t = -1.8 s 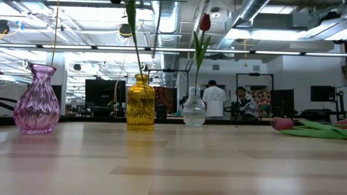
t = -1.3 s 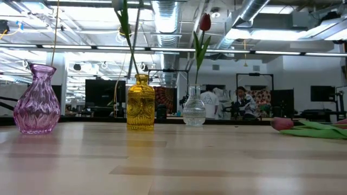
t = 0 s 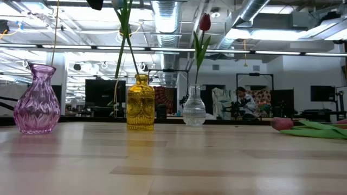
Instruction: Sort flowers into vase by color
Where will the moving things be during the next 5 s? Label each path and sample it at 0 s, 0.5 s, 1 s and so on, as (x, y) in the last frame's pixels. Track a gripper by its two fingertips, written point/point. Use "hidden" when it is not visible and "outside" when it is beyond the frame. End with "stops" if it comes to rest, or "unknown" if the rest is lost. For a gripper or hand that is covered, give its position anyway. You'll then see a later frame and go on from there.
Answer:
long-stemmed tulip with green leaves: (125, 34) (125, 34) (96, 22) (59, 27) (55, 34) (56, 42) (58, 47) (60, 50) stops
robot's left gripper: outside outside outside outside outside (71, 12)/(71, 12) (67, 26)/(67, 25) (59, 33)/(54, 25) (58, 19)/(51, 10) (57, 21)/(50, 11) (57, 22)/(50, 13)
robot's right gripper: outside outside outside outside outside outside outside outside outside/(191, 2) (277, 73)/(283, 77) (336, 115)/(339, 110)

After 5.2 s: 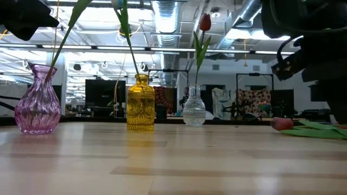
red tulip: (313, 129) (313, 129) (298, 122) (282, 115) (260, 62) (243, 43) (227, 23) (211, 27) (200, 38) (199, 43) (199, 45)
robot's right gripper: (346, 124)/outside outside outside (296, 122)/(296, 121) (250, 51)/(250, 52) (238, 9)/(238, 10) (225, 2)/(226, 3) (211, 13)/(211, 14) (198, 26)/(199, 27) (197, 28)/(198, 29) (197, 30)/(198, 31)

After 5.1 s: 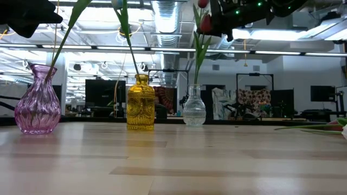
red tulip: (199, 45) (202, 57) (203, 64) stops
pink tulip: (328, 126) (328, 126) (328, 126) (328, 126) (328, 126) (328, 126) (328, 126) (329, 126) (329, 126) (322, 122) (320, 99)
robot's right gripper: (197, 31)/(198, 32) (196, 33)/(201, 38) (213, 37)/(218, 41) (250, 33)/(254, 42) (293, 53)/(295, 62) (328, 94)/(326, 93) outside/(344, 108) outside outside outside (327, 104)/(326, 104)

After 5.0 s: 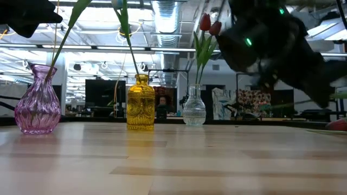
pink tulip: (320, 99) (278, 93) (185, 70) (170, 66) (152, 111) (108, 154) stops
robot's left gripper: (61, 18)/(55, 9) (61, 18)/(55, 9) (61, 18)/(55, 9) (61, 18)/(55, 9) (61, 17)/(54, 7) outside outside (103, 18)/outside (91, 69)/(102, 56) (102, 68)/(111, 55) (121, 77)/(133, 66)
robot's right gripper: (327, 104)/(326, 104) (246, 87)/(244, 87) (173, 56)/(170, 55) (157, 53)/(154, 51) (159, 56)/(151, 51) (163, 61)/(152, 53) (196, 80)/(184, 75) (220, 89)/(208, 84) (224, 87)/(212, 83) (226, 86)/(213, 82) (220, 85)/(208, 81)

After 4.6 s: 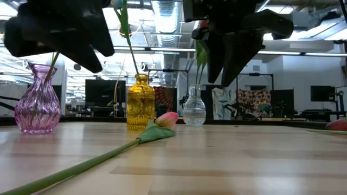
pink tulip: (108, 154) (108, 154) (108, 154) (108, 154) (110, 154) (110, 150) (109, 144) (107, 113) (99, 38) hidden hidden
robot's left gripper: (104, 70)/(113, 58) (123, 77)/(135, 66) (127, 102)/(141, 92) (129, 139)/(144, 133) (148, 135)/(161, 130) (146, 139)/(154, 136) (149, 137)/(150, 137) (137, 116)/(137, 116) (127, 34)/(127, 34) outside outside
robot's right gripper: (226, 86)/(213, 82) (222, 85)/(210, 81) (245, 82)/(227, 78) (248, 80)/(229, 76) (247, 80)/(228, 76) (248, 80)/(228, 76) (247, 80)/(228, 76) (249, 79)/(229, 76) (248, 26)/(231, 29) outside outside

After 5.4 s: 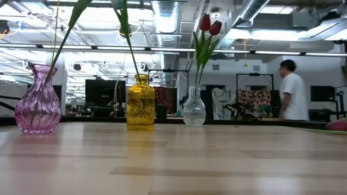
pink tulip: hidden hidden hidden (56, 28) (59, 31) (62, 34) (65, 37) (65, 39) (67, 42) stops
robot's left gripper: outside outside outside outside outside outside outside (90, 4)/(90, 4) (88, 8)/(91, 6) outside outside

